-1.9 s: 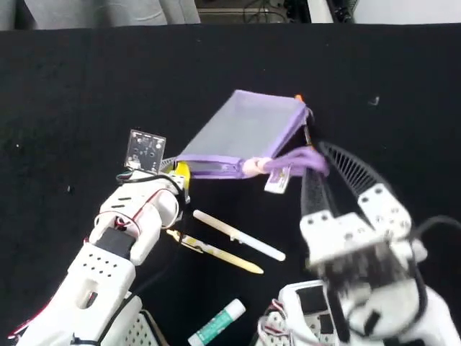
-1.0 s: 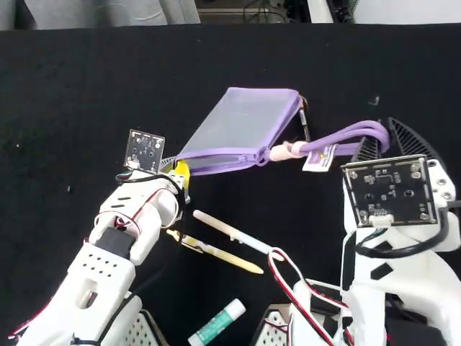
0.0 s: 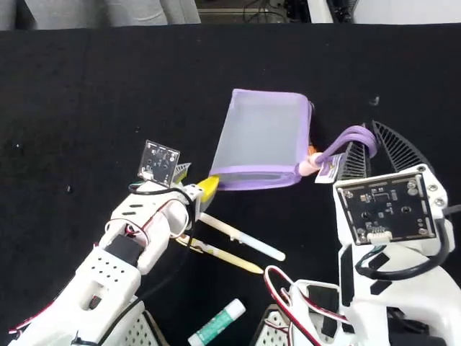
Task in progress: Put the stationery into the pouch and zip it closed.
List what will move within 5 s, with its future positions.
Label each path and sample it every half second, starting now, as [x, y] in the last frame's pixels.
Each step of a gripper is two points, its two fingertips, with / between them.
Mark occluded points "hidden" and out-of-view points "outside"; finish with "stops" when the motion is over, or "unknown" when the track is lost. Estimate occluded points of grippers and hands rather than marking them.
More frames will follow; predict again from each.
purple mesh zipper pouch: [263, 141] [268, 134] [275, 132] [283, 131] [285, 123] [270, 116] [234, 98] [195, 82] [147, 66] [140, 74] [133, 82]
left gripper: [191, 164]/[218, 177] [198, 155]/[225, 168] [208, 149]/[234, 164] [225, 142]/[245, 158] [238, 130]/[247, 144] [221, 120]/[229, 131] [193, 94]/[200, 100] [153, 80]/[159, 85] [104, 74]/[109, 79] [97, 81]/[103, 87] [90, 89]/[96, 95]
right gripper: [362, 125]/[373, 120] [362, 125]/[373, 120] [362, 125]/[373, 120] [362, 125]/[373, 120] [361, 125]/[377, 119] [351, 125]/[396, 112] [307, 133]/[383, 99] [279, 138]/[339, 101] [263, 143]/[315, 107] [237, 156]/[282, 114] [210, 169]/[250, 121]

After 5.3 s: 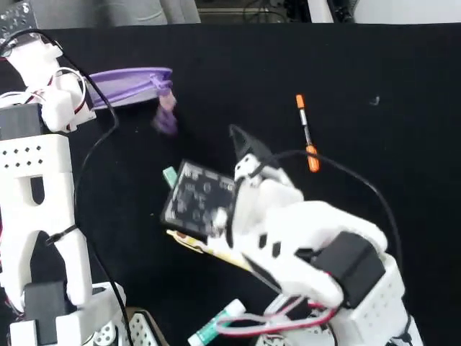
purple mesh zipper pouch: [128, 86] [126, 89] [123, 92] [123, 92] [128, 91] [137, 89] [191, 86] [218, 108] [220, 117] [228, 127] [236, 136]
orange-capped pen: [308, 133] [308, 133] [308, 133] [309, 133] [313, 129] [318, 121] [329, 86] [334, 56] [307, 51] [304, 67] [303, 79]
left gripper: [86, 94]/[92, 99] [85, 95]/[91, 101] [84, 97]/[89, 103] [84, 97]/[89, 103] [88, 96]/[94, 102] [96, 95]/[102, 101] [144, 86]/[149, 92] [174, 101]/[178, 108] [178, 108]/[182, 115] [181, 120]/[185, 127] [186, 131]/[190, 138]
right gripper: [194, 177]/[230, 125] [246, 149]/[280, 121] [298, 121]/[330, 117] [299, 124]/[324, 121] [305, 122]/[321, 119] [313, 115]/[321, 113] [324, 78]/[332, 76] [330, 33]/[340, 31] [302, 13]/[314, 9] [298, 33]/[314, 27] [297, 49]/[316, 42]

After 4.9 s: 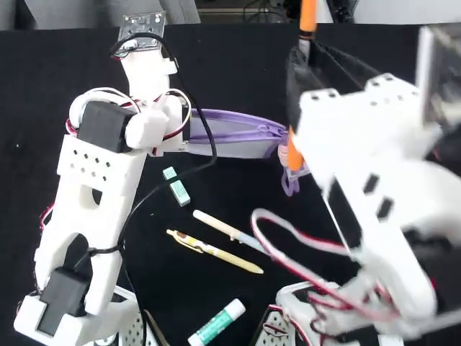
purple mesh zipper pouch: [234, 135] [243, 143] [243, 143] [244, 140] [247, 138] [233, 128] [177, 99] [127, 79] [116, 77] [97, 74] [97, 74]
orange-capped pen: [301, 79] [309, 76] [302, 85] [279, 91] [254, 111] [222, 124] [165, 97] [117, 78] [106, 77] [88, 74] [88, 74]
left gripper: [184, 130]/[188, 137] [194, 137]/[199, 144] [194, 137]/[199, 144] [195, 136]/[199, 144] [195, 136]/[200, 143] [181, 126]/[185, 133] [130, 103]/[135, 110] [84, 90]/[90, 96] [75, 89]/[80, 95] [58, 87]/[63, 94] [58, 87]/[63, 94]
right gripper: [295, 49]/[313, 41] [305, 50]/[325, 45] [297, 70]/[320, 66] [276, 79]/[297, 75] [244, 95]/[270, 84] [224, 112]/[267, 89] [229, 115]/[274, 89] [215, 143]/[255, 116] [190, 200]/[217, 174] [183, 241]/[196, 216] [189, 243]/[192, 236]

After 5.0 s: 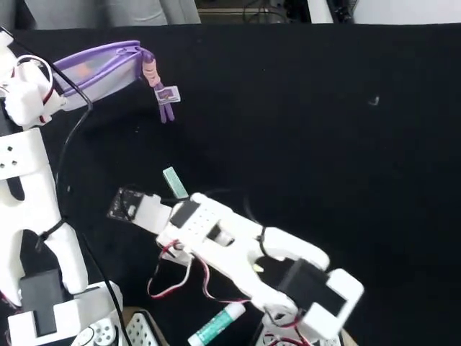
purple mesh zipper pouch: [97, 74] [97, 74] [154, 86] [197, 103] [205, 108] [205, 111] [205, 114] [205, 112] [157, 94] [130, 86] [114, 77]
orange-capped pen: [88, 74] [88, 74] [145, 83] [188, 99] [196, 105] [196, 107] [197, 110] [196, 109] [147, 92] [120, 86] [104, 77]
yellow patterned pen: [215, 250] hidden [243, 156] [253, 125] [242, 113] [226, 107] [210, 102] [203, 109] [150, 91] [124, 82] [109, 74]
left gripper: [58, 87]/[63, 94] [58, 87]/[63, 94] [109, 94]/[114, 101] [150, 107]/[155, 113] [159, 111]/[164, 117] [160, 113]/[165, 119] [161, 115]/[166, 121] [160, 114]/[165, 120] [113, 99]/[119, 106] [89, 92]/[94, 99] [76, 87]/[82, 94]
right gripper: [189, 243]/[192, 236] [193, 218]/[199, 211] [214, 152]/[226, 142] [237, 113]/[259, 103] [232, 103]/[255, 94] [219, 98]/[242, 91] [206, 94]/[228, 87] [188, 112]/[245, 76] [219, 151]/[263, 116] [212, 202]/[249, 172] [207, 234]/[225, 205]

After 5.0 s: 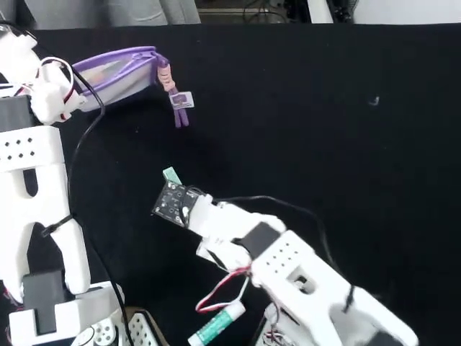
purple mesh zipper pouch: [114, 77] [114, 77] [114, 77] [152, 95] [197, 112] [207, 118] [207, 118] [207, 119] [202, 116] [144, 91] [130, 86]
orange-capped pen: [104, 77] [104, 77] [104, 77] [141, 94] [185, 111] [194, 115] [194, 115] [194, 116] [190, 115] [133, 91] [120, 87]
yellow patterned pen: [109, 74] [109, 74] [109, 74] [147, 91] [191, 110] [201, 114] [201, 114] [201, 115] [196, 113] [139, 89] [125, 85]
pastel pink and blue pen: hidden hidden hidden hidden [241, 124] [247, 103] [238, 97] [221, 101] [204, 112] [145, 90] [131, 85]
left gripper: [76, 87]/[82, 94] [76, 87]/[82, 94] [76, 87]/[82, 94] [109, 100]/[115, 107] [150, 113]/[155, 119] [159, 118]/[164, 124] [159, 118]/[164, 124] [159, 118]/[164, 124] [153, 116]/[158, 123] [99, 97]/[105, 103] [86, 93]/[92, 100]
right gripper: [207, 234]/[225, 205] [213, 231]/[227, 212] [215, 225]/[220, 218] [210, 160]/[220, 151] [218, 108]/[236, 97] [240, 90]/[270, 82] [236, 85]/[268, 80] [216, 88]/[240, 81] [206, 92]/[258, 67] [218, 119]/[268, 87] [216, 217]/[234, 175]

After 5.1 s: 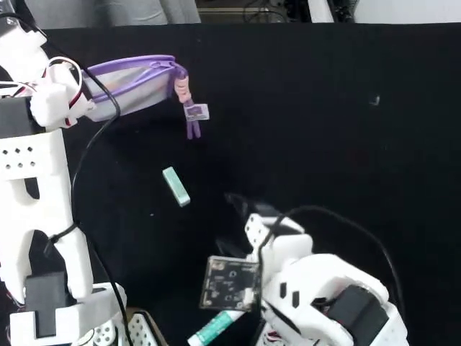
purple mesh zipper pouch: [130, 86] [130, 85] [131, 80] [131, 77] [130, 73] [127, 71] [112, 63] [94, 58] [90, 57] stops
orange-capped pen: [120, 87] [120, 86] [120, 80] [120, 78] [119, 73] [116, 71] [100, 64] [84, 59] [80, 57] stops
yellow patterned pen: [125, 85] [126, 84] [127, 78] [126, 76] [125, 71] [122, 70] [107, 62] [90, 57] [86, 55] stops
pastel pink and blue pen: [131, 86] [131, 84] [132, 79] [132, 77] [130, 72] [127, 70] [112, 62] [95, 57] [91, 56] stops
green and white glue stick: [217, 323] [217, 323] [217, 323] [217, 323] hidden hidden hidden hidden hidden hidden [225, 332]
left gripper: [86, 94]/[92, 100] [87, 93]/[92, 99] [88, 88]/[94, 94] [88, 86]/[93, 93] [86, 83]/[92, 89] [84, 82]/[90, 88] [71, 76]/[77, 83] [56, 72]/[62, 79] [53, 71]/[58, 78] stops
right gripper: [215, 240]/[225, 195] [219, 280]/[233, 232] [216, 298]/[218, 260] [215, 327]/[210, 287] [214, 338]/[210, 300] [212, 341]/[211, 307] [212, 337]/[212, 312] [214, 334]/[212, 317] [216, 336]/[213, 320] [218, 339]/[214, 323] [220, 342]/[215, 327]

